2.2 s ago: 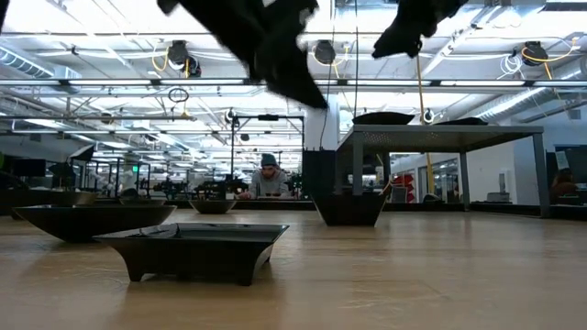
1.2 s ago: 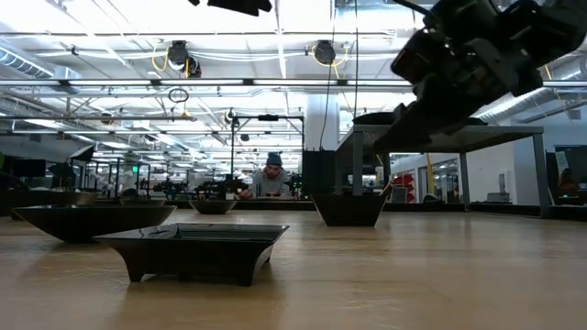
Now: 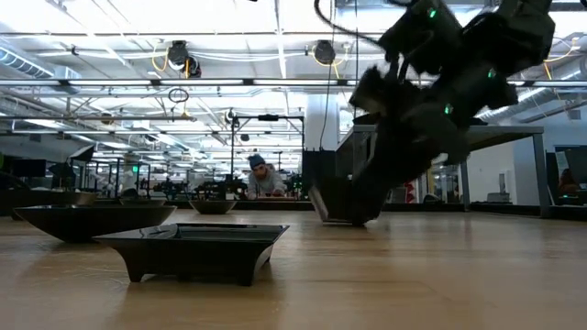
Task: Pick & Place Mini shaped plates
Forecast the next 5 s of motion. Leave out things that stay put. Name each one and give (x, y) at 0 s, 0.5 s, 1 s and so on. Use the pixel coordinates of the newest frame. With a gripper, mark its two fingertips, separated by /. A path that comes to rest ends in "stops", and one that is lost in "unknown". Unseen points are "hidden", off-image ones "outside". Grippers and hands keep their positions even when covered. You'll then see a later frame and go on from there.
black hexagonal mini bowl: (346, 203) (344, 206) (342, 210) (339, 209) (336, 203) (344, 117) (379, 59) (412, 67) (442, 88) (461, 104) (461, 111)
robot's right gripper: (343, 187)/(343, 187) (347, 30)/(347, 30) (362, 89)/(361, 96) (365, 187)/(354, 190) (346, 205)/(344, 205) (338, 105)/(338, 105) (367, 39)/(367, 39) (437, 70)/(437, 70) (446, 91)/(446, 91) (453, 110)/(453, 110) (452, 115)/(453, 114)

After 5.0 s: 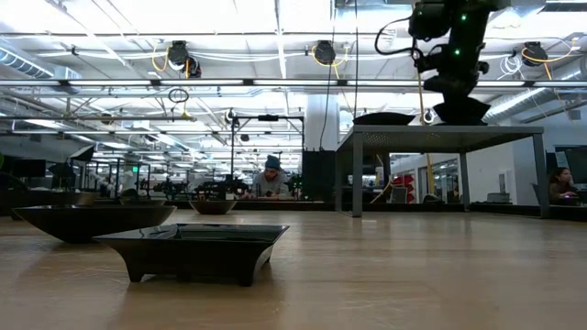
black hexagonal mini bowl: (461, 111) (462, 119) (462, 125) stops
black oval mini dish: (213, 206) (213, 206) (213, 206) (213, 206) (213, 206) (213, 206) (213, 206) (213, 206) (215, 204) (251, 185) (305, 175)
robot's left gripper: outside outside outside outside (204, 80)/(211, 76) (213, 149)/(204, 156) (215, 194)/(206, 201) (219, 204)/(213, 210) (223, 208)/(223, 208) (263, 172)/(263, 172) (292, 162)/(292, 162)
robot's right gripper: (452, 115)/(453, 114) (446, 115)/(451, 111) (434, 95)/(440, 91) (413, 78)/(418, 78) (389, 58)/(393, 60) (375, 61)/(379, 63) (374, 66)/(378, 69) stops

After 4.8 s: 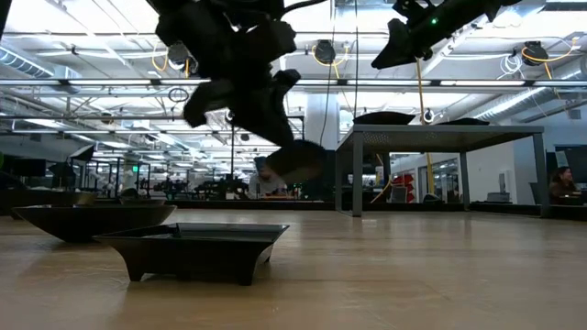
black oval mini dish: (295, 161) (321, 195) (334, 207) (342, 213) (342, 213) (342, 213) (342, 213) (337, 213) (337, 166) (353, 73) (394, 85)
robot's left gripper: (294, 148)/(294, 148) (313, 191)/(313, 191) (339, 190)/(338, 192) (335, 153)/(334, 167) (265, 103)/(273, 110) (241, 34)/(253, 32) outside outside stops
robot's right gripper: (376, 67)/(380, 68) (373, 68)/(377, 71) (370, 86)/(374, 89) (363, 76)/(365, 79) (362, 87)/(365, 92) (372, 135)/(381, 144) (367, 190)/(381, 198) (353, 207)/(365, 214) (352, 187)/(352, 187) (366, 71)/(366, 71) (404, 85)/(404, 85)

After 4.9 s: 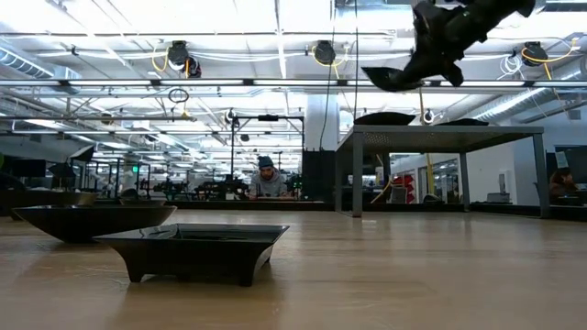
black oval mini dish: (392, 79) (395, 103) (391, 113) (389, 118) stops
black hexagonal mini bowl: (46, 204) (46, 204) (46, 204) (46, 204) (46, 204) (46, 204) (46, 198) (73, 197) (127, 205) (141, 204) (208, 195)
robot's left gripper: outside outside outside outside (146, 71)/(151, 65) (64, 145)/(62, 144) (26, 207)/(22, 207) (101, 204)/(99, 196) (127, 164)/(109, 152) (103, 202)/(69, 204) (110, 222)/(103, 224)
robot's right gripper: (401, 80)/(401, 80) (400, 105)/(400, 105) (397, 106)/(397, 106) (387, 90)/(393, 97) (377, 46)/(381, 54) stops

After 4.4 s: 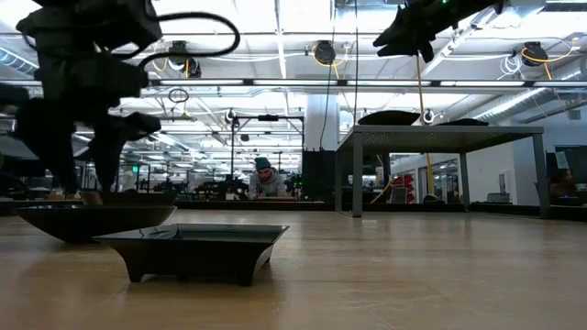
black hexagonal mini bowl: (127, 205) (195, 196) (262, 188) (329, 179) (341, 189) (352, 198) (364, 208) (364, 208) (364, 208) (364, 200) (358, 151)
robot's left gripper: (108, 192)/(76, 193) (116, 220)/(97, 225) (204, 168)/(203, 169) (319, 194)/(319, 195) (336, 200)/(336, 201) (325, 149)/(324, 156) (272, 64)/(272, 64) (234, 14)/(236, 10) (219, 9)/(220, 4) (222, 6)/outside (222, 6)/(224, 1)
robot's right gripper: (376, 46)/(381, 54) (376, 46)/(381, 54) (376, 46)/(381, 54) (376, 46)/(381, 54) (379, 51)/(383, 59) (376, 48)/(380, 56) (362, 55)/(362, 61) (378, 123)/(365, 124) (387, 189)/(372, 185) (386, 202)/(378, 199) (370, 141)/(370, 141)

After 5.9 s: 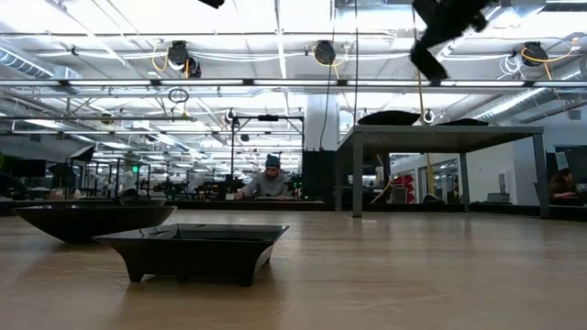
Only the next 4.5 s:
black hexagonal mini bowl: (428, 62) (441, 80) (453, 97) (465, 115) (463, 121) stops
black oval mini dish: (94, 223) (94, 223) (94, 223) (94, 223) (94, 223) (94, 223) (94, 223) (94, 223) (94, 223) (124, 218)
robot's left gripper: (221, 8)/(224, 4) outside outside outside outside (197, 38)/(201, 31) (148, 123)/(154, 114) (111, 171)/(120, 158) (96, 231)/(107, 213) (125, 215)/(125, 214)
robot's right gripper: (418, 51)/(418, 51) (446, 90)/(446, 90) (446, 101)/(446, 101) (447, 103)/(448, 103) (437, 98)/(444, 97) (395, 50)/(400, 53) (382, 30)/(387, 35) (382, 33)/(387, 38) (382, 34)/(387, 37) (385, 42)/(389, 45)

